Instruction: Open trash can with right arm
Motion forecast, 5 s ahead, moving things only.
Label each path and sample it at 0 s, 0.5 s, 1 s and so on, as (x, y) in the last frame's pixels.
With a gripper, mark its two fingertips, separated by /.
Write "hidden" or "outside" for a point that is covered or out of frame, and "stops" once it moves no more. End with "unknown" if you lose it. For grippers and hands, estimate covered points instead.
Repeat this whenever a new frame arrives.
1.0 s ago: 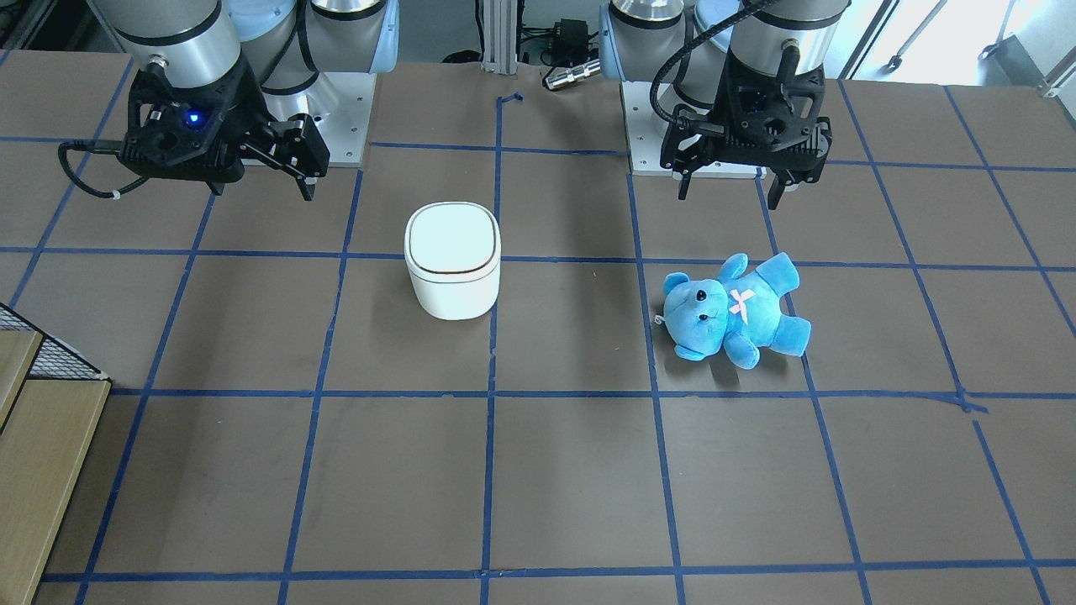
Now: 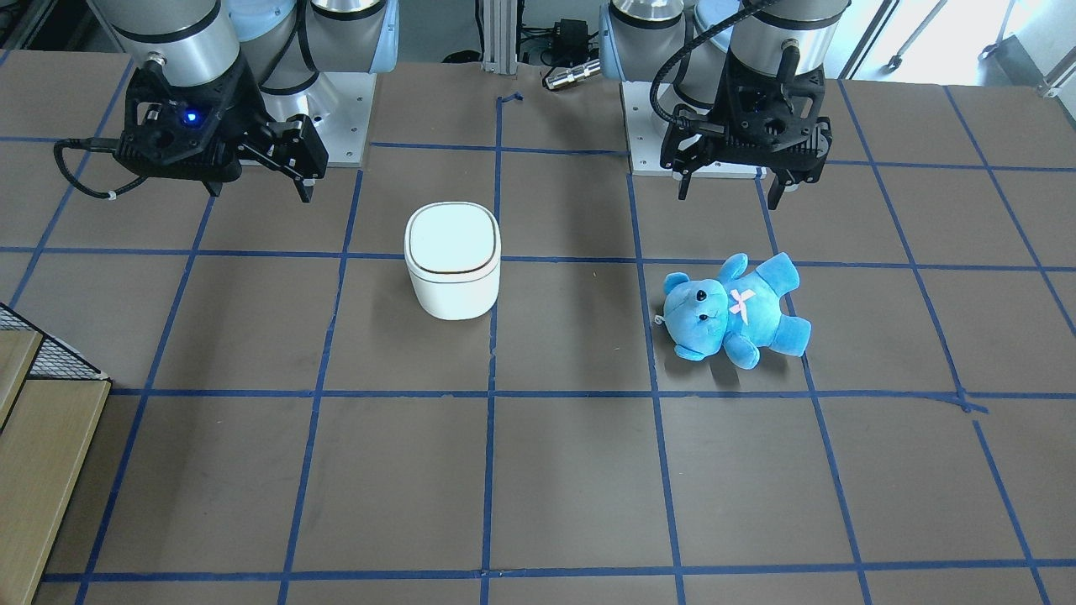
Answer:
robot's right gripper: (304, 196)/(221, 189) (304, 195)/(221, 188) (304, 195)/(222, 187) (304, 195)/(221, 187) (304, 194)/(222, 187) (305, 194)/(223, 186) (306, 194)/(225, 186) (311, 195)/(242, 188) (320, 195)/(308, 194) (367, 197)/(367, 197) (402, 214)/(401, 214)

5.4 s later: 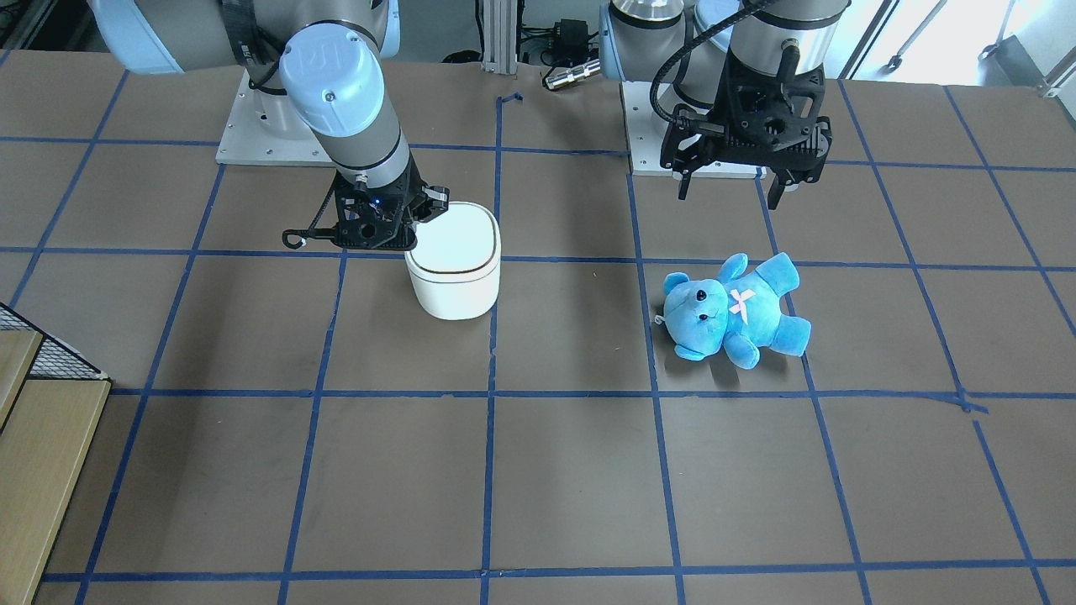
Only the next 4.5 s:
robot's right gripper: (408, 226)/(408, 226) (410, 231)/(409, 231) (411, 239)/(411, 239) (415, 240)/(415, 240) (417, 237)/(401, 236) (386, 235)/(315, 233) (306, 217)/(222, 217) (290, 212)/(206, 210) stops

